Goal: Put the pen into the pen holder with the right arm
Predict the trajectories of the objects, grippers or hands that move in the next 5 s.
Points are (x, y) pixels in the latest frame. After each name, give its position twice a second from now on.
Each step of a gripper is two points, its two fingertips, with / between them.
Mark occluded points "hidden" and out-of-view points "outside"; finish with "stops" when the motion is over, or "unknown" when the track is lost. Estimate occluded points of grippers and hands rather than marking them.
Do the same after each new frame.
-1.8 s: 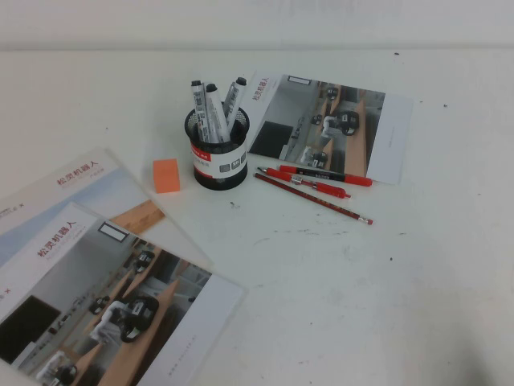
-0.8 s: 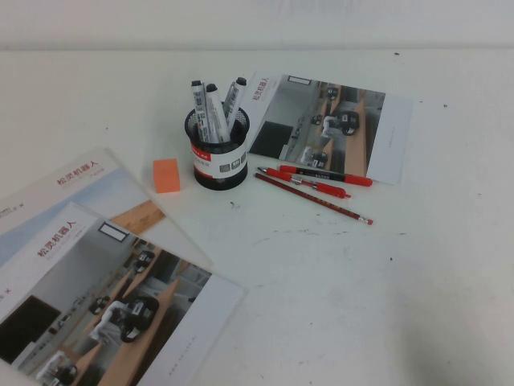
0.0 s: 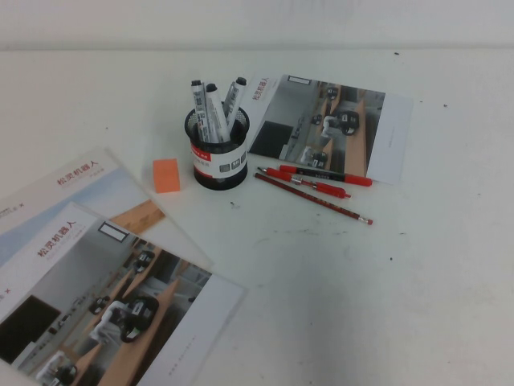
dark red pencil with eraser: (314, 199) (314, 199) (314, 199) (314, 199) (314, 199) (312, 201) (312, 188) (312, 191) (328, 123) (311, 97) (294, 72)
robot's right gripper: outside (428, 143)/(428, 143) (335, 153)/(342, 145) (321, 206)/(332, 190) (322, 216)/(332, 201) (325, 210)/(326, 208) (324, 196)/(325, 195) (321, 198)/(323, 197) (330, 147)/(332, 146) (313, 130)/(316, 129) (294, 95)/(297, 94)

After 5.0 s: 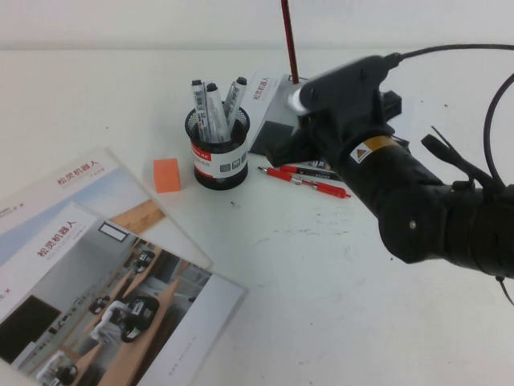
dark red pencil with eraser: (294, 72) (251, 50) (217, 43) (230, 62) (226, 100) (224, 109) stops
robot's right gripper: (294, 95)/(297, 94) (250, 61)/(253, 59) (215, 67)/(218, 66) (229, 90)/(231, 89) (217, 106)/(247, 95) (242, 17)/(248, 15) (367, 38)/(368, 38) (454, 158)/(455, 158) outside outside outside

